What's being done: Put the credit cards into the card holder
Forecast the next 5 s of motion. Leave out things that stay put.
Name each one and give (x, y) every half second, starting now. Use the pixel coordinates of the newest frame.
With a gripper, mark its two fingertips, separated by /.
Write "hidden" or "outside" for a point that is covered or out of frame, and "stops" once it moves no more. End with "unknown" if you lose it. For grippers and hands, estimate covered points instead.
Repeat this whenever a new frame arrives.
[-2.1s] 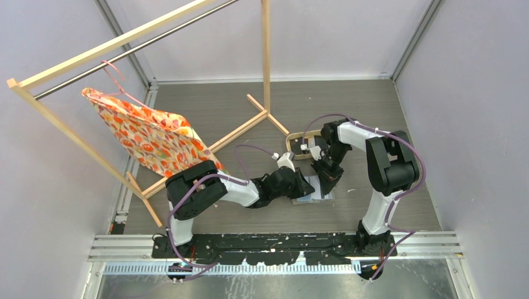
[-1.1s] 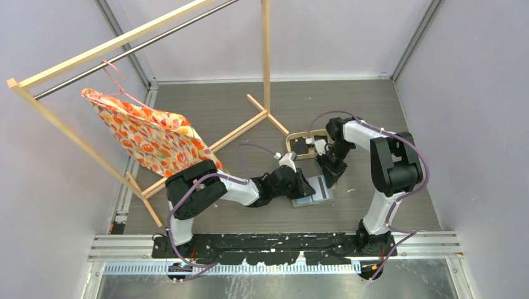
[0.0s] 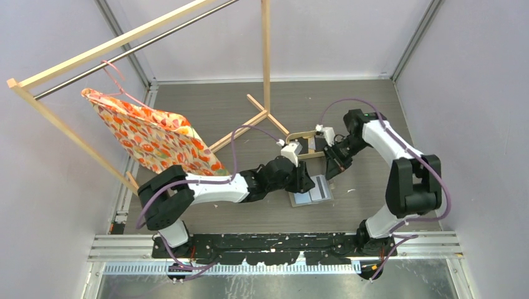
grey folding card holder: (311, 191) (311, 190) (312, 190) (312, 190) (312, 190) (312, 190) (312, 190) (312, 190) (313, 190) (321, 188) (327, 187)
robot's left gripper: (307, 183)/(314, 185) (294, 176)/(303, 183) (274, 178)/(295, 188) (279, 190)/(296, 192) (282, 194)/(295, 193) (287, 191)/(298, 190) (288, 191)/(297, 189) (289, 191)/(296, 189) (298, 190)/(299, 189) (311, 187)/(313, 186) (320, 186)/(324, 185)
robot's right gripper: (327, 178)/(327, 178) (332, 176)/(336, 171) (332, 180)/(337, 176) (333, 183)/(337, 181) (333, 184)/(336, 182) (334, 182)/(334, 182) (334, 181)/(334, 181) (333, 181)/(333, 181) (330, 180)/(330, 180) (326, 180)/(326, 180) (324, 180)/(324, 180)

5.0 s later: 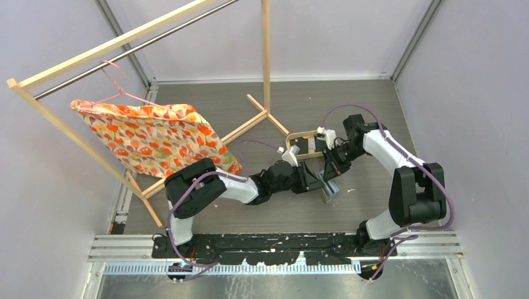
grey folding card holder: (327, 187) (326, 187) (323, 187) (322, 186) (321, 186) (319, 187) (316, 187) (316, 186) (316, 185) (318, 184) (322, 186)
robot's left gripper: (320, 186)/(324, 185) (318, 183)/(324, 181) (316, 180)/(322, 177) (315, 175)/(323, 173) (323, 171)/(323, 171) (323, 176)/(323, 176) (321, 178)/(322, 178) (309, 173)/(314, 174) (301, 192)/(309, 193) (307, 192)/(315, 192) (314, 194)/(321, 194)

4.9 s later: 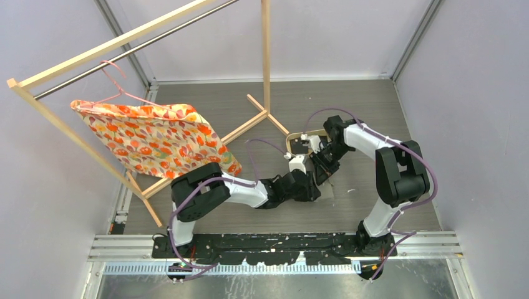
robot's left gripper: (313, 193)/(320, 194) (307, 193)/(315, 194) (302, 169)/(319, 186) (308, 172)/(318, 187) (310, 180)/(316, 195) (303, 188)/(311, 200) (309, 173)/(318, 181) (313, 185)/(318, 188) (317, 187)/(317, 187) (311, 187)/(311, 187) (311, 187)/(311, 187)
robot's right gripper: (318, 183)/(318, 183) (327, 173)/(332, 168) (329, 180)/(336, 175) (327, 178)/(332, 175) (322, 179)/(322, 178) (318, 184)/(318, 174) (330, 183)/(333, 174) (329, 185)/(333, 177) (329, 183)/(334, 176) (327, 186)/(331, 180) (326, 187)/(329, 183)

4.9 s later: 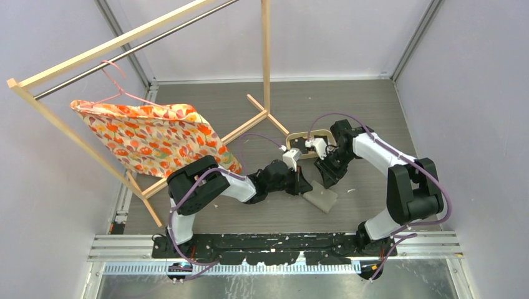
robot's right gripper: (326, 187)/(329, 183) (326, 187)/(328, 185) (327, 186)/(327, 186) (323, 182)/(323, 182) (318, 183)/(318, 183) (317, 185)/(317, 185) (315, 188)/(315, 188) (317, 186)/(319, 184) stops

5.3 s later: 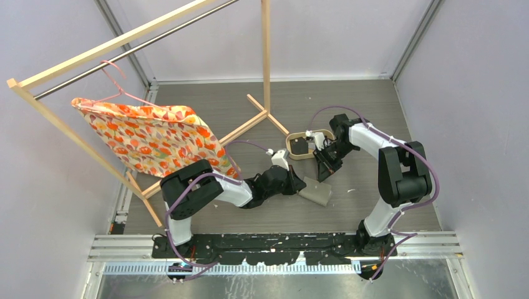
robot's right gripper: (320, 180)/(320, 180) (319, 180)/(321, 178) (320, 178)/(320, 178) (319, 180)/(319, 180) (318, 182)/(318, 182) (317, 185)/(317, 185) (317, 187)/(317, 187) (317, 187)/(317, 187) (317, 188)/(317, 188) (316, 189)/(316, 189) (313, 192)/(313, 192)

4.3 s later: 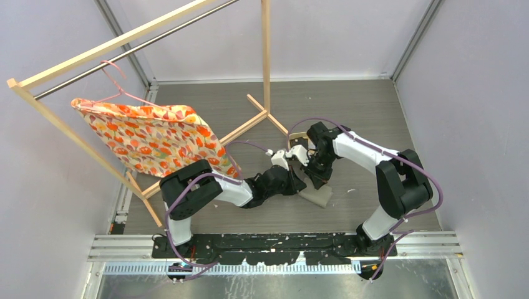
robot's left gripper: (304, 184)/(305, 184) (301, 186)/(302, 186) (297, 186)/(303, 187) (290, 191)/(297, 192) (301, 204)/(310, 208) (299, 216)/(307, 219) (308, 220)/(312, 220) (304, 208)/(308, 206) (303, 203)/(307, 200) stops

